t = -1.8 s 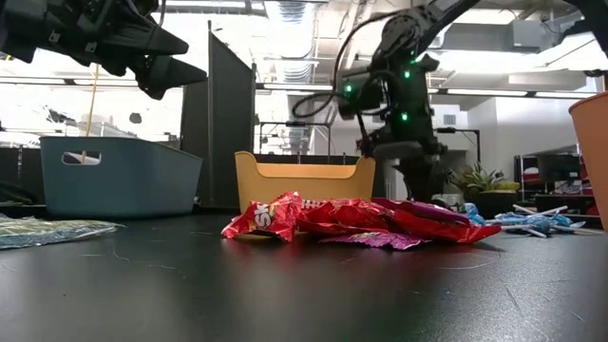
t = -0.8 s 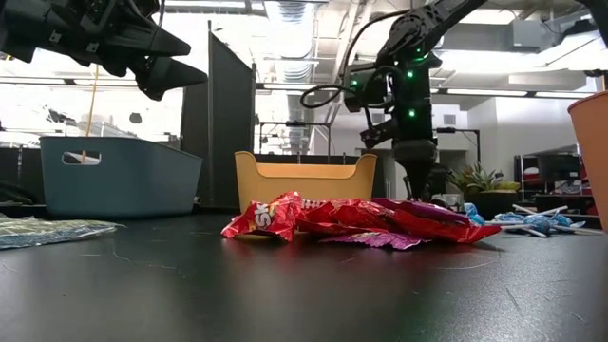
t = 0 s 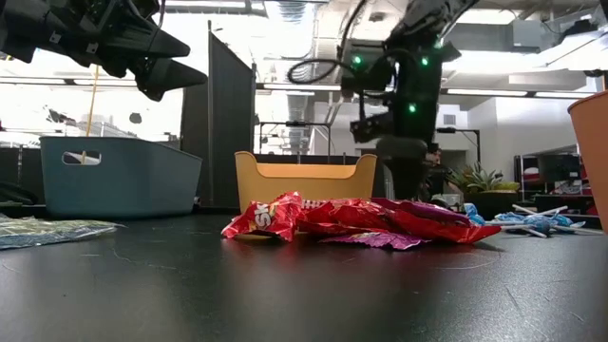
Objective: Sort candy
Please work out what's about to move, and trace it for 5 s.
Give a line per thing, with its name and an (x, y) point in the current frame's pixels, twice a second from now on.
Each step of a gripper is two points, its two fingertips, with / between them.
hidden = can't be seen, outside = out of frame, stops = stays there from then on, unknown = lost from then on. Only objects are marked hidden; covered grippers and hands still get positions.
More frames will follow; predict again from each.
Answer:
blue lollipop: hidden hidden hidden hidden hidden (434, 161) (559, 55) hidden hidden hidden hidden
robot's right gripper: (402, 209)/(408, 203) (426, 229)/(431, 221) (425, 228)/(431, 221) (423, 228)/(426, 225) (424, 226)/(424, 225) (403, 157)/(403, 157) (511, 49)/(511, 49) outside (580, 62)/(578, 79) (434, 113)/(439, 113) (418, 184)/(413, 180)

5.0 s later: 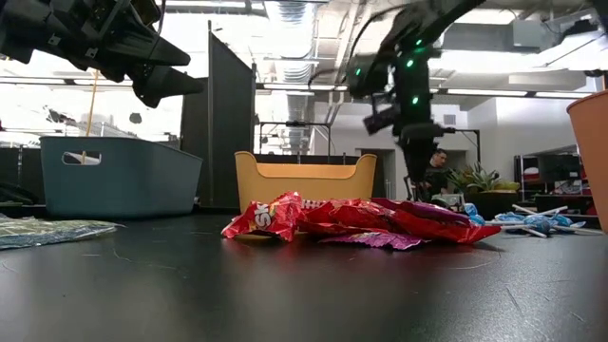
robot's left gripper: (203, 89)/(190, 66) (201, 93)/(188, 70) (201, 94)/(188, 71) (200, 97)/(187, 74) (200, 97)/(187, 74) (199, 98)/(186, 76) (198, 101)/(185, 79) stops
robot's right gripper: (418, 184)/(413, 180) (424, 210)/(416, 205) (412, 179)/(412, 177) (416, 200)/(423, 200) (424, 211)/(429, 209) (418, 185)/(425, 184) (431, 213)/(437, 210) (408, 203)/(416, 202) (421, 210)/(430, 209) (426, 218)/(431, 215) (430, 227)/(432, 224)

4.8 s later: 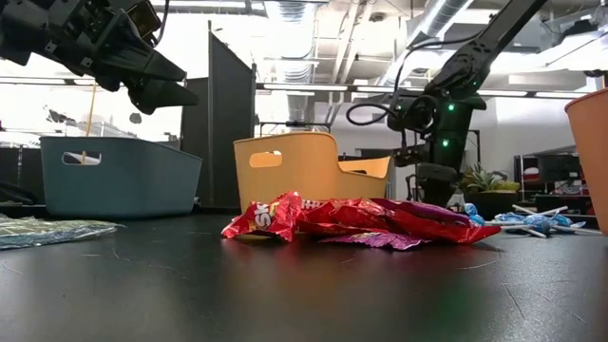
robot's left gripper: (197, 102)/(184, 81) (197, 102)/(184, 81) (197, 102)/(185, 80) (197, 102)/(185, 80) (197, 103)/(186, 79) (199, 106)/(194, 85) (199, 106)/(194, 85) (199, 106)/(193, 86) (200, 104)/(193, 87) (198, 109)/(190, 93) (196, 113)/(188, 99)
robot's right gripper: (428, 227)/(431, 223) (433, 227)/(434, 227) (443, 207)/(444, 207) (460, 139)/(460, 141) outside outside outside (529, 44)/(523, 66) (457, 134)/(465, 139) (498, 184)/(508, 180) (520, 199)/(533, 192)

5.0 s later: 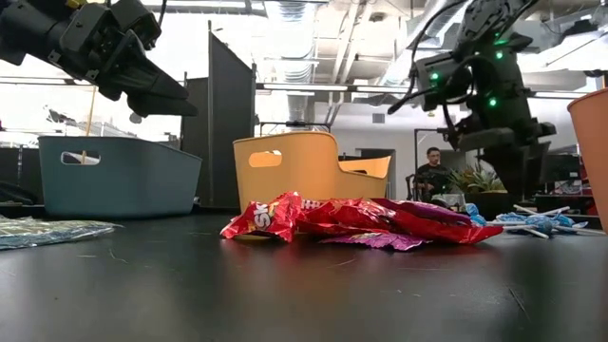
blue lollipop: (557, 220) (560, 221) (562, 221) (527, 191) (495, 90) hidden hidden hidden hidden hidden hidden
purple candy packet: (423, 211) (423, 211) (423, 211) (423, 211) (423, 211) (423, 211) (423, 211) (423, 211) (426, 219) (426, 218) (415, 187)
robot's left gripper: (196, 113)/(188, 99) (196, 112)/(188, 98) (196, 112)/(188, 98) (196, 112)/(188, 98) (196, 113)/(188, 98) (196, 113)/(190, 98) (186, 130)/(175, 123) (132, 133)/(109, 121) (95, 160)/(76, 148) (103, 157)/(84, 147) (115, 149)/(96, 141)
robot's right gripper: (520, 199)/(533, 192) (523, 217)/(533, 213) (520, 216)/(521, 215) (486, 178)/(486, 178) (461, 69)/(461, 69) outside outside (539, 35)/(530, 57) (425, 136)/(417, 141) (418, 218)/(411, 218) (399, 144)/(399, 144)

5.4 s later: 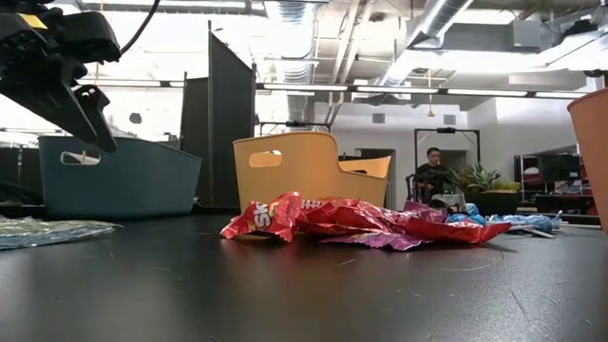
red candy in clear wrapper: hidden hidden hidden hidden hidden hidden (43, 127) hidden (140, 48) (121, 96) hidden
robot's left gripper: (115, 149)/(97, 140) (115, 149)/(97, 140) (110, 154)/(94, 143) outside outside outside outside outside (135, 61)/(135, 61) (112, 103)/(114, 104) (109, 118)/(114, 118)
robot's right gripper: outside outside (312, 78)/(314, 78) (297, 99)/(314, 104) (290, 89)/(308, 96) (283, 78)/(301, 87) (276, 64)/(292, 75) (279, 67)/(292, 75) (280, 68)/(294, 78) (276, 59)/(290, 70) (276, 56)/(290, 68)

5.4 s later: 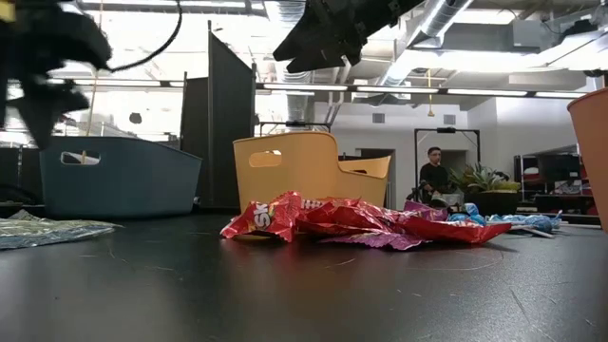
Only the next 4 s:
robot's left gripper: (41, 149)/(2, 130) outside outside outside outside outside (139, 30)/(139, 29) (117, 76)/(124, 77) (141, 74)/(158, 77)
robot's right gripper: (276, 56)/(290, 68) (281, 66)/(294, 77) (282, 68)/(295, 78) (282, 68)/(295, 78) (282, 68)/(295, 78) (282, 69)/(295, 78) (282, 67)/(295, 77) (290, 61)/(299, 74) (345, 93)/(352, 109)

